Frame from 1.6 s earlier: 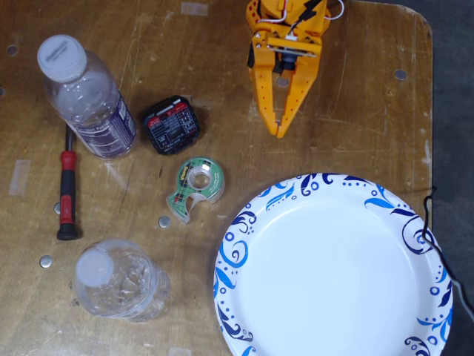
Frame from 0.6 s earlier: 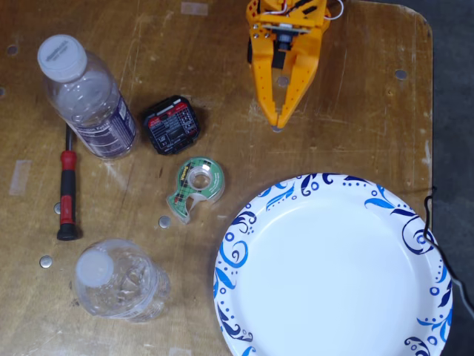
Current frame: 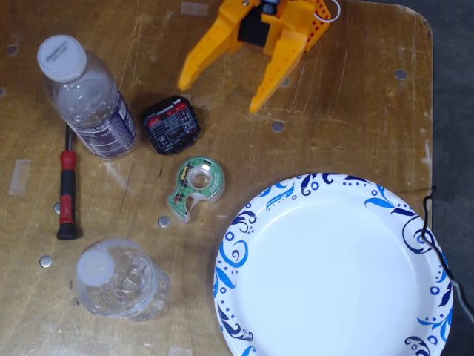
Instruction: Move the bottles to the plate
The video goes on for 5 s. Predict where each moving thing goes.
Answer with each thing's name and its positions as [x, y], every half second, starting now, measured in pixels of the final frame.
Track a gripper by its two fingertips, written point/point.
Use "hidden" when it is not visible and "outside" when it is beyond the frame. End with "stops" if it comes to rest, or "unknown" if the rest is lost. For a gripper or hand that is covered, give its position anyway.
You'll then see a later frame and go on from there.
clear water bottle: [123, 280] [123, 280] [123, 280] [123, 280] [123, 280] [122, 279] [134, 267] [166, 239] [210, 221] [298, 237] [369, 250]
gripper: [246, 107]/[204, 106] [176, 203]/[126, 189] [137, 266]/[90, 248] [120, 290]/[75, 270] [108, 310]/[64, 288] [93, 308]/[66, 294] [74, 297]/[61, 289] [65, 269]/[55, 262] [210, 198]/[192, 197] [380, 260]/[363, 263] [408, 256]/[391, 260]

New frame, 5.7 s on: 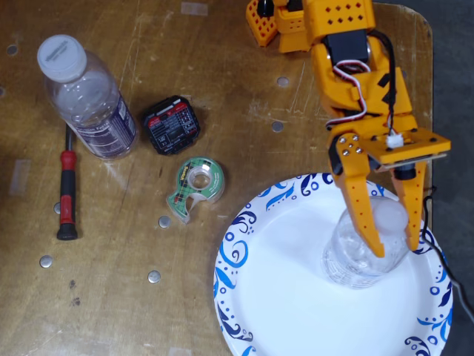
clear water bottle: [367, 243] [371, 243] [375, 243] stops
gripper: [409, 259]/[393, 262] [418, 259]/[388, 266] [433, 253]/[389, 266] [471, 212]/[413, 238] [353, 122]/[348, 124] [303, 131]/[303, 131] [273, 128]/[273, 128] [108, 9]/[99, 2] [73, 48]/[47, 24] [48, 81]/[31, 56] [46, 82]/[37, 68]

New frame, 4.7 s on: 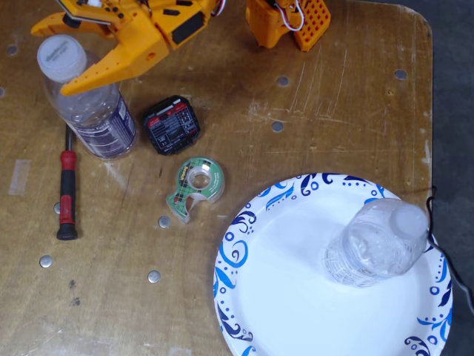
purple-labeled bottle: [88, 98] [87, 98] [59, 102] [246, 193] [283, 257] [288, 266] [294, 265] [298, 265] [301, 264] stops
gripper: [48, 82]/[31, 57] [43, 77]/[35, 63] [29, 68]/[13, 56] [251, 170]/[212, 172] [313, 280]/[276, 280] [316, 290]/[281, 289] [329, 287]/[294, 288] [330, 287]/[296, 288] [331, 287]/[291, 288] [342, 283]/[291, 288] [329, 211]/[303, 214]

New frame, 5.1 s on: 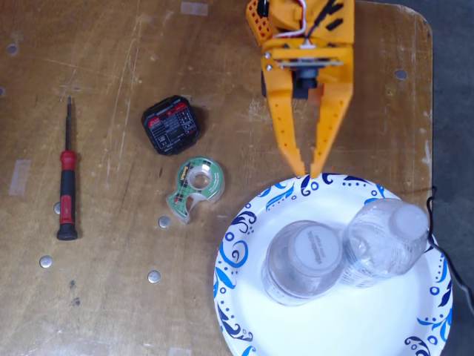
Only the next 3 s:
gripper: [314, 184]/[308, 184] [312, 122]/[312, 122] [290, 115]/[290, 115] [280, 128]/[280, 128] [277, 131]/[277, 131] [277, 131]/[277, 131] unknown

